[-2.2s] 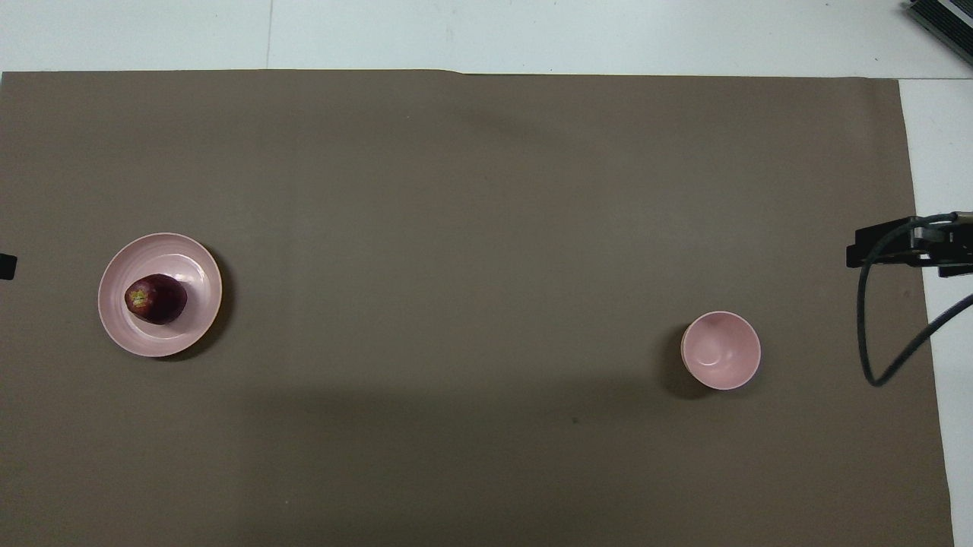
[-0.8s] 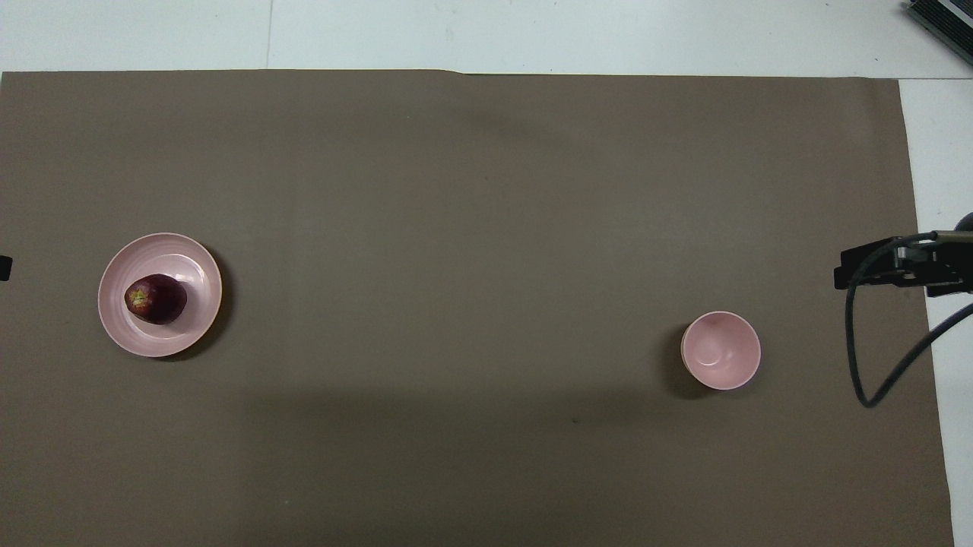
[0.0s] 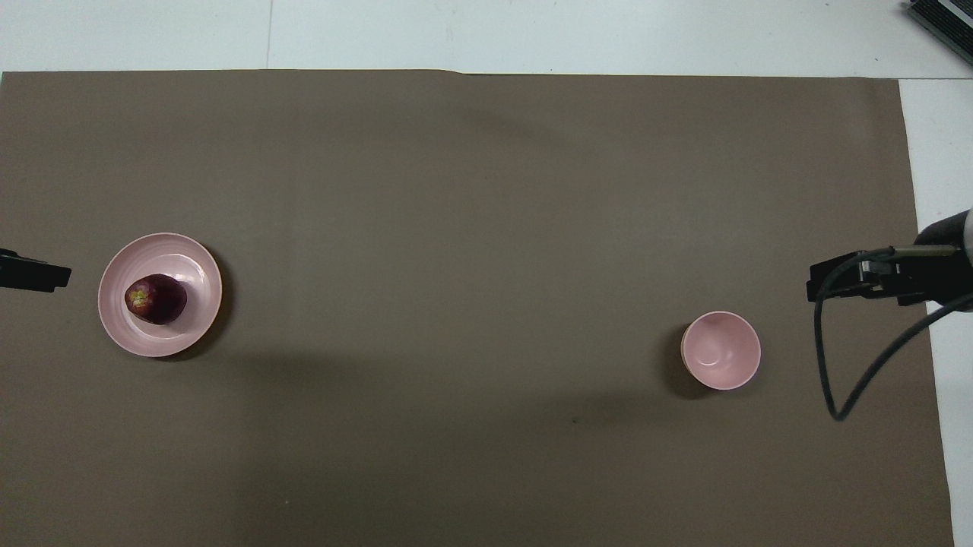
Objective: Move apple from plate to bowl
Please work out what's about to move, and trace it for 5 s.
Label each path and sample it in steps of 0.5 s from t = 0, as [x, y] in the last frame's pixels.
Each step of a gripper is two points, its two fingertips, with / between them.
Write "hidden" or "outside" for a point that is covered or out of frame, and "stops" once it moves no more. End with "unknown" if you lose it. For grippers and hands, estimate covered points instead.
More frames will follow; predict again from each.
dark red apple: [155, 299] [155, 299] [155, 299] [155, 299] [154, 299] [155, 288] [256, 279] [374, 288] [412, 283] [429, 283] [439, 280]
robot's left gripper: [58, 276]/outside [111, 292]/[49, 273] [155, 285]/[100, 273] [163, 290]/[123, 282] [161, 290]/[129, 284] [162, 277]/[127, 273] [262, 263]/[226, 266] [384, 271]/[348, 279] [418, 264]/[381, 272] [438, 265]/[401, 273] [439, 264]/[395, 273]
robot's right gripper: [896, 295]/[812, 292] [815, 293]/[743, 291] [714, 298]/[654, 290] [627, 311]/[574, 289] [553, 321]/[506, 287] [486, 319]/[449, 268] [449, 316]/[419, 259] [433, 305]/[415, 244] [432, 304]/[417, 243] [428, 309]/[411, 254] [425, 303]/[410, 258]

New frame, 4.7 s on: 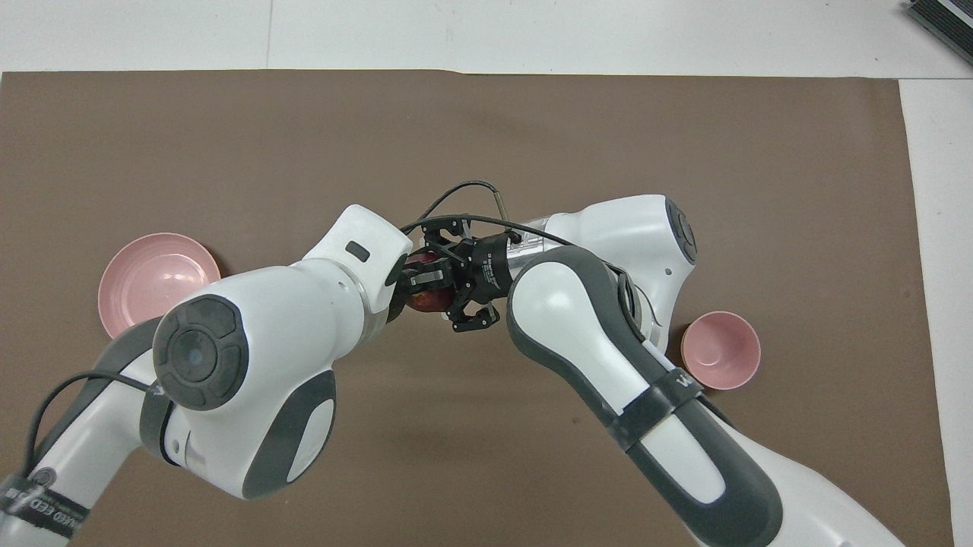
dark red apple: [430, 283] [446, 277] [476, 275] [530, 275] [595, 268] [665, 268] [702, 310] [713, 342] [708, 346] stops
robot's left gripper: [439, 266]/[402, 273] [437, 258]/[374, 271] [361, 263]/[293, 271] [239, 225]/[161, 218] [86, 223]/outside [58, 235]/outside [62, 247]/outside [65, 260]/outside [65, 264]/outside stops
robot's right gripper: [426, 306]/[411, 259] [429, 299]/[415, 255] [480, 292]/[460, 252] [535, 285]/[502, 254] [606, 258]/[565, 242] [677, 250]/[634, 248] [716, 291]/[674, 292] [723, 325]/[684, 329] [739, 328]/[685, 332] [800, 299]/[735, 302] [882, 282]/[804, 280]

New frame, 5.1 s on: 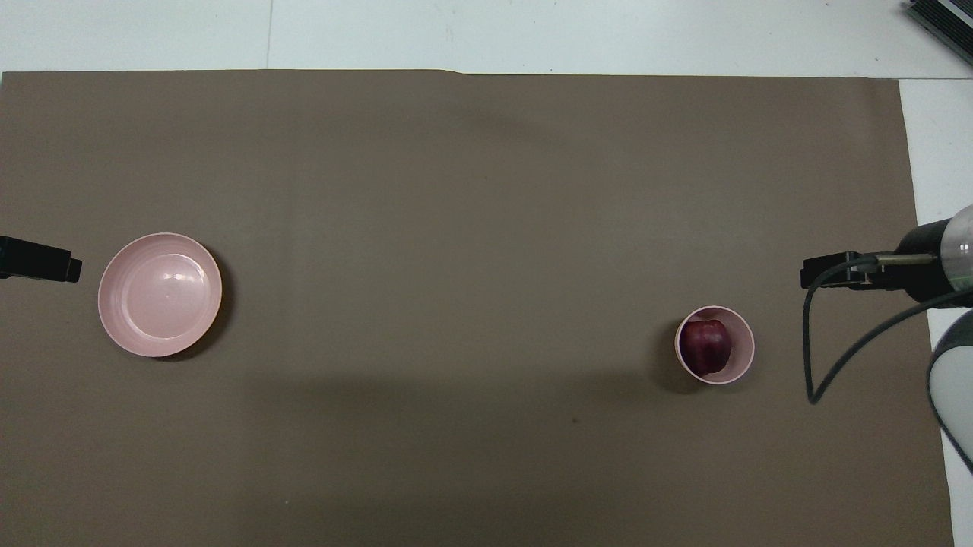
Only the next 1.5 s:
robot's right gripper: [886, 278]/[808, 277] [932, 273]/[845, 271] [938, 266]/[849, 264] [936, 266]/[848, 264]

